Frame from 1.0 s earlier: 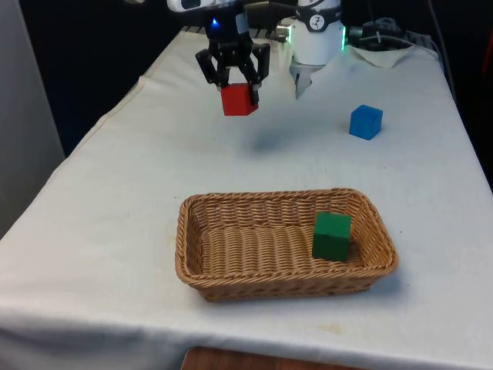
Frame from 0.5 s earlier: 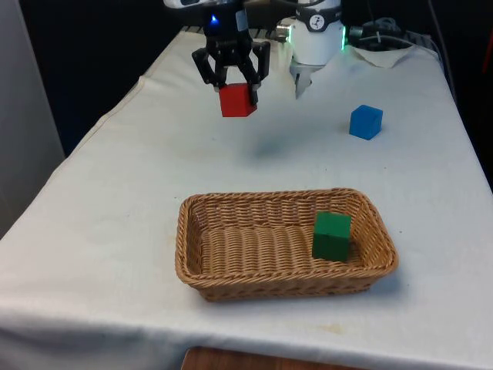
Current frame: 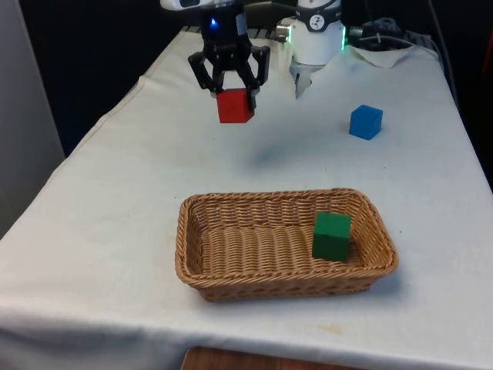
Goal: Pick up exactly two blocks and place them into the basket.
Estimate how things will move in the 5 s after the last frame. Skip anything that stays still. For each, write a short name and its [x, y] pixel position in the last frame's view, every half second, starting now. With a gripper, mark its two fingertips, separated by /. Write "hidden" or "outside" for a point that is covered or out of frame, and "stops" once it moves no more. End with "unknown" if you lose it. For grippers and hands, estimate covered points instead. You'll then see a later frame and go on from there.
red block: [235, 106] [233, 112] [233, 123] [232, 136] [231, 149] [230, 163] [232, 186] [237, 212] [243, 228] [248, 243] [249, 245]
robot gripper: [219, 109]/[253, 109] [216, 115]/[251, 115] [215, 127]/[251, 128] [214, 141]/[251, 141] [212, 155]/[250, 154] [210, 170]/[250, 169] [213, 193]/[253, 191] [217, 219]/[257, 217] [214, 203]/[267, 200] [211, 186]/[276, 183] [219, 159]/[287, 154]

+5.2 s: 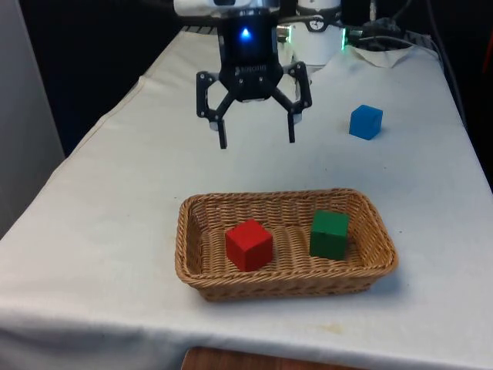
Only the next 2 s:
robot gripper: [223, 148]/[292, 142] [236, 136]/[303, 127] [249, 132]/[316, 120] [260, 128]/[326, 114] [267, 126]/[332, 109]

